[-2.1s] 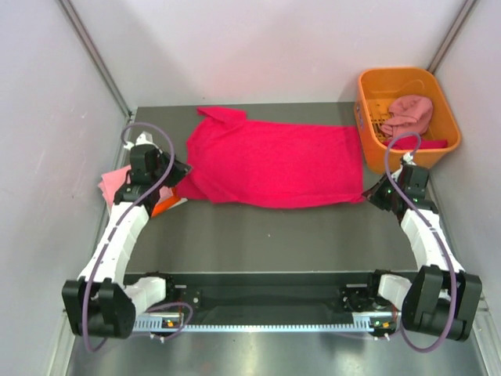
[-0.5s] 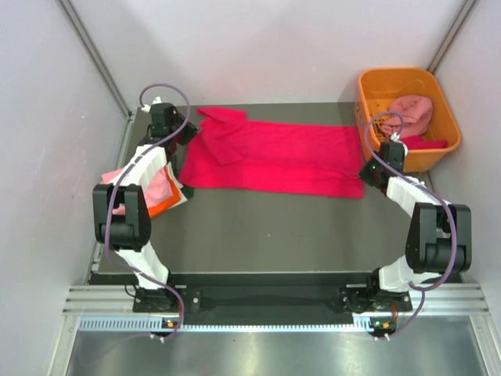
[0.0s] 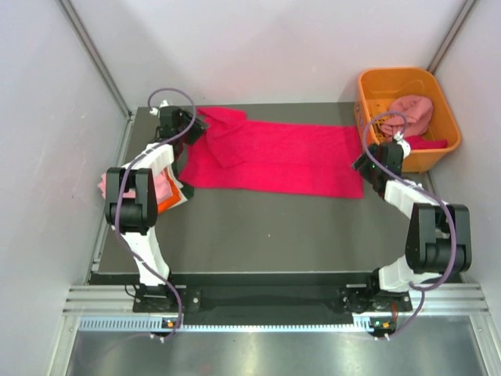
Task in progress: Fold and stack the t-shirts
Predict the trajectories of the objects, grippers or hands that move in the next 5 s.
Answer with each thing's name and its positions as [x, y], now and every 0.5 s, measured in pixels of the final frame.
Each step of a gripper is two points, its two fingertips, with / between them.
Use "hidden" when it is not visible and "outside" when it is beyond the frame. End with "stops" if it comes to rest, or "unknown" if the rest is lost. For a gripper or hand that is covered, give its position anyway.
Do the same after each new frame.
stack of folded t-shirts with pink top: [141, 187] [141, 187] [141, 187] [141, 187] [141, 187] [139, 187] [133, 188] [128, 190] stops
robot's left gripper: [202, 132]/[207, 125] [196, 133]/[210, 117] [177, 141]/[192, 123] [174, 167]/[189, 150] [191, 192]/[210, 180] [189, 202]/[207, 191] [175, 199]/[190, 185] [165, 207]/[179, 191] [173, 190]/[183, 178] [186, 184]/[195, 174] [185, 187]/[193, 176]
robot's right gripper: [355, 163]/[367, 173] [363, 173]/[376, 185] [356, 194]/[363, 204] [354, 188]/[357, 194] [360, 187]/[360, 187] [360, 191]/[360, 191] stops

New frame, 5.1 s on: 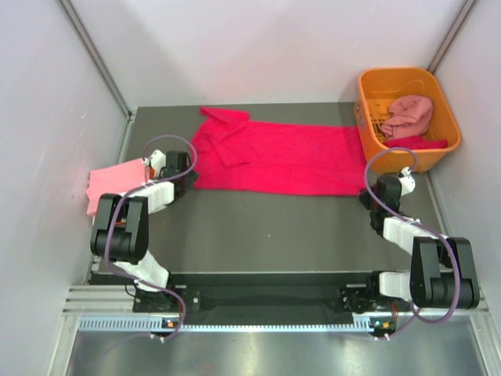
red t-shirt: [272, 155] [272, 155] [272, 156] [270, 162] [267, 185] [266, 186] [265, 178] [264, 190] [264, 203] [266, 209] [268, 214]
robot's left gripper: [184, 186]/[192, 176] [186, 182]/[188, 179] [186, 186]/[186, 186] [174, 163]/[174, 163] [173, 219]/[173, 219] [173, 220]/[173, 220] [154, 144]/[154, 144] [167, 218]/[167, 218] [161, 226]/[161, 226] [146, 233]/[158, 211] [158, 205]/[178, 189]
robot's right gripper: [364, 191]/[364, 191] [364, 191]/[364, 191] [363, 191]/[363, 191] [374, 160]/[374, 160] [368, 215]/[368, 215] [367, 220]/[367, 220] [387, 151]/[387, 151] [370, 219]/[370, 219] [372, 227]/[372, 227] [372, 221]/[383, 234] [374, 204]/[383, 213]

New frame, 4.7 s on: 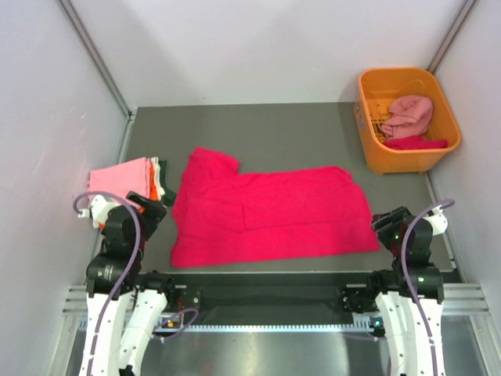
robot's left gripper: [143, 224]/[159, 203] [168, 189]/[188, 175] [181, 160]/[200, 149] [181, 160]/[200, 150] [181, 159]/[200, 149] [182, 160]/[201, 150] [182, 158]/[201, 148] [181, 157]/[200, 148] [181, 160]/[199, 151] [177, 161]/[195, 152] [188, 156]/[197, 151]
robot's right gripper: [377, 216]/[388, 229] [363, 184]/[375, 190] [337, 158]/[351, 161] [330, 162]/[344, 163] [327, 171]/[341, 174] [331, 162]/[345, 165] [334, 158]/[347, 160] [340, 161]/[353, 163] [345, 165]/[348, 166] [343, 164]/[343, 164] [344, 157]/[344, 157]

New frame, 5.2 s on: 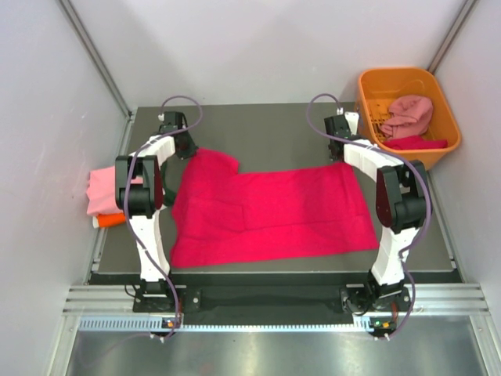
red t-shirt: [268, 212] [268, 212] [268, 208] [268, 208] [268, 208] [268, 208] [269, 207] [271, 203] [272, 202] [272, 204] [272, 208]
robot's left gripper: [195, 154]/[195, 154] [196, 152]/[196, 152] [196, 137]/[196, 137] [195, 149]/[195, 149] [194, 151]/[194, 151] [194, 151]/[194, 151] [193, 152]/[193, 152] [194, 144]/[194, 144] [195, 150]/[195, 150] [194, 149]/[194, 149] [185, 159]/[185, 159]
robot's right gripper: [344, 157]/[344, 157] [345, 156]/[345, 156] [340, 148]/[346, 149] [338, 161]/[350, 163] [339, 162]/[349, 163] [342, 166]/[353, 167] [347, 168]/[347, 168] [348, 148]/[348, 148] [348, 156]/[348, 156] [352, 163]/[352, 163] [353, 170]/[353, 170]

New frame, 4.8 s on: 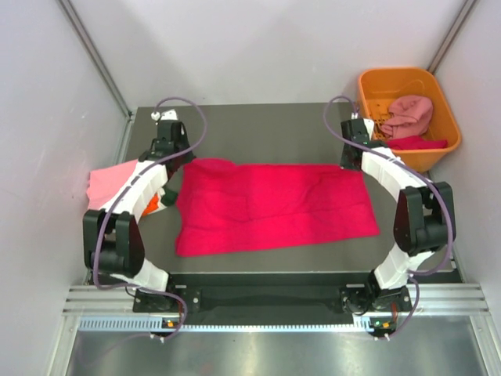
red t-shirt: [272, 206] [272, 211] [272, 213] [273, 216] stops
robot's left gripper: [188, 155]/[188, 155] [181, 162]/[181, 162] [179, 165]/[179, 165] [181, 186]/[181, 186] [187, 207]/[187, 207] [183, 216]/[191, 209] [176, 205]/[191, 193] [176, 204]/[189, 191] [182, 205]/[192, 194] [176, 209]/[185, 199] [174, 209]/[183, 200]
robot's right gripper: [352, 167]/[352, 167] [355, 174]/[355, 174] [361, 174]/[361, 174] [362, 186]/[362, 186] [363, 192]/[363, 192] [361, 189]/[377, 196] [324, 181]/[339, 185] [258, 187]/[271, 188] [223, 192]/[235, 192] [220, 206]/[230, 206] [233, 218]/[233, 218]

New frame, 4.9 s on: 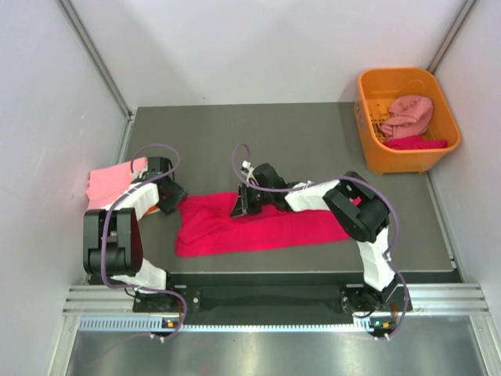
robot's left gripper: [175, 209]/[183, 200] [172, 210]/[181, 200] [168, 207]/[177, 198] [166, 198]/[175, 187] [193, 202]/[203, 192] [194, 207]/[204, 198] [192, 206]/[201, 197] stops
robot's right gripper: [230, 216]/[231, 216] [241, 224]/[241, 224] [245, 240]/[254, 237] [222, 213]/[237, 208] [209, 212]/[222, 207] [217, 229]/[226, 225] [228, 247]/[237, 240] [200, 223]/[210, 215] [199, 230]/[208, 224] [210, 267]/[215, 259] [197, 238]/[207, 230]

